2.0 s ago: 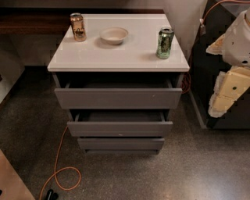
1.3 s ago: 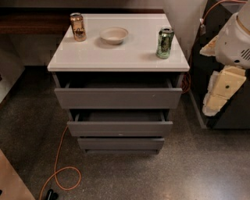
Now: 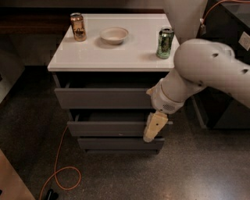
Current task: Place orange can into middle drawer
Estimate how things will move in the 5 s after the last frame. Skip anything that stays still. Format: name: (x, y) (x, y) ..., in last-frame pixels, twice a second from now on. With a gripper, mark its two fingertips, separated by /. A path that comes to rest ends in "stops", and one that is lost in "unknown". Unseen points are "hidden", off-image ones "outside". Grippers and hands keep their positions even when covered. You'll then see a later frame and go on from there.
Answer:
robot gripper: (147, 92)/(147, 140) (140, 103)/(143, 148) (142, 107)/(144, 149) (143, 112)/(146, 150) (143, 114)/(146, 150) (142, 113)/(144, 147) (142, 112)/(143, 143) (141, 113)/(141, 140) (139, 119)/(139, 134) (138, 121)/(138, 134) (137, 123)/(137, 134)

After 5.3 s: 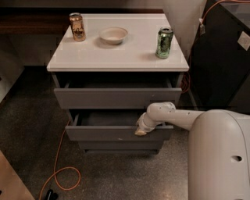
robot gripper: (136, 124)/(136, 134) (136, 124)/(136, 134) (136, 124)/(135, 135) (135, 125)/(135, 137) (133, 124)/(134, 143) (131, 123)/(133, 149) (131, 123)/(132, 145) (131, 123)/(131, 135) (131, 123)/(130, 126) (129, 125)/(129, 128) (129, 126)/(129, 128)

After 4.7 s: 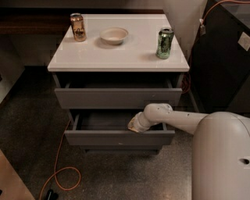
robot gripper: (129, 126)/(129, 128) (128, 126)/(129, 129) (128, 127)/(129, 130) (128, 128)/(129, 130) (129, 127)/(129, 130) (129, 126)/(129, 129) (129, 126)/(129, 129) (129, 123)/(129, 128) (130, 118)/(129, 130) (128, 128)/(128, 131) (128, 131)/(128, 134)

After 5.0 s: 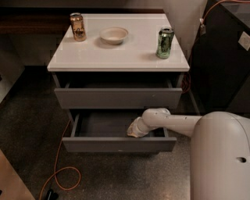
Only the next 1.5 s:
gray drawer: (119, 132) (119, 134) (119, 138) (119, 141)
robot gripper: (128, 131)/(128, 134) (127, 135)/(127, 139) (127, 141)/(127, 145) (127, 146)/(128, 150)

